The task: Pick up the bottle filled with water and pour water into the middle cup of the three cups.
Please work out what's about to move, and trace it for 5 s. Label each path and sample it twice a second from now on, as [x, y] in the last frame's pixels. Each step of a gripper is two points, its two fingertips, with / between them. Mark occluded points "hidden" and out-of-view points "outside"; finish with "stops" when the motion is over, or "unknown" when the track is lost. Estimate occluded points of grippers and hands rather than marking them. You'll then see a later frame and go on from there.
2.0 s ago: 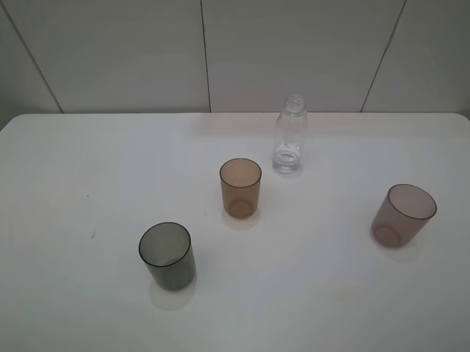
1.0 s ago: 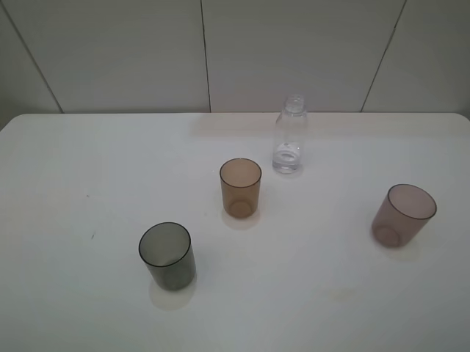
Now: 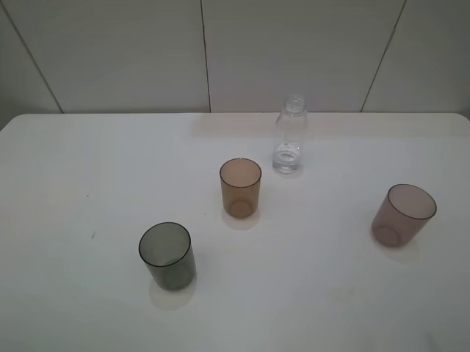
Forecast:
clear plastic bottle: [290, 135] [290, 135] [290, 135] [290, 135] [290, 135] [290, 135] [290, 135] [291, 135] [295, 132] [298, 118] [305, 86]
black robot gripper: outside outside [297, 137]/[343, 122] [288, 143]/[334, 129] [277, 143]/[322, 131] [271, 135]/[314, 125] [267, 136]/[307, 128] [269, 138]/[306, 131] [273, 135]/[304, 129] [275, 122]/[308, 115] [281, 96]/[319, 83]

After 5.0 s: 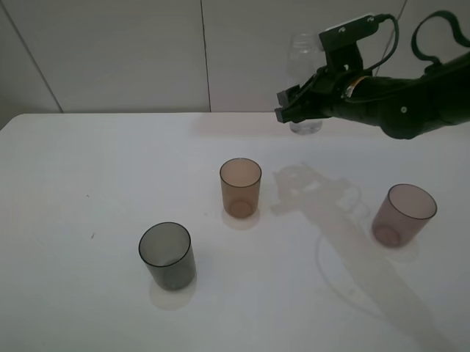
clear plastic bottle: [305, 86] [322, 101] [305, 137] [293, 144] [286, 148] [286, 139] [294, 137] [290, 137] [288, 131] [288, 125] [287, 120]
black robot gripper: [281, 96]/[319, 83] [297, 117]/[331, 93] [290, 158]/[314, 125] [282, 168]/[302, 132] [278, 172]/[293, 133] [278, 160]/[290, 119] [288, 153]/[292, 110] [289, 155]/[286, 114] [287, 150]/[280, 110] [288, 144]/[279, 103] [289, 137]/[278, 97]

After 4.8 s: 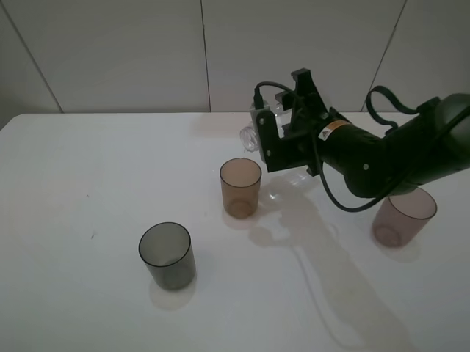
clear plastic bottle: [287, 120] [287, 119] [287, 118] [284, 116] [284, 113] [285, 110] [284, 107] [283, 105] [283, 109] [279, 114] [273, 121]
black robot gripper: [289, 138]/[278, 98] [289, 136]/[277, 95] [289, 135]/[277, 95] [288, 133]/[272, 92] [290, 129]/[271, 89] [292, 125]/[270, 87] [293, 121]/[268, 84] [292, 119]/[265, 83] [292, 122]/[263, 88] [288, 127]/[264, 90] [273, 135]/[275, 93]

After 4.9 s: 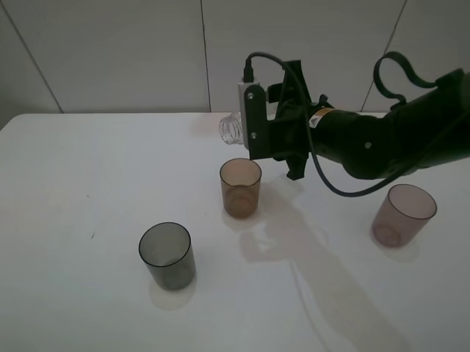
clear plastic bottle: [269, 122] [282, 116] [295, 110] [299, 118] [299, 133] [304, 136] stops
black robot gripper: [272, 137]/[270, 92] [275, 129]/[289, 97] [279, 120]/[307, 103] [280, 125]/[312, 115] [277, 138]/[311, 127] [273, 133]/[316, 121] [285, 92]/[332, 79] [319, 99]/[370, 77] [411, 100]/[442, 80] outside outside

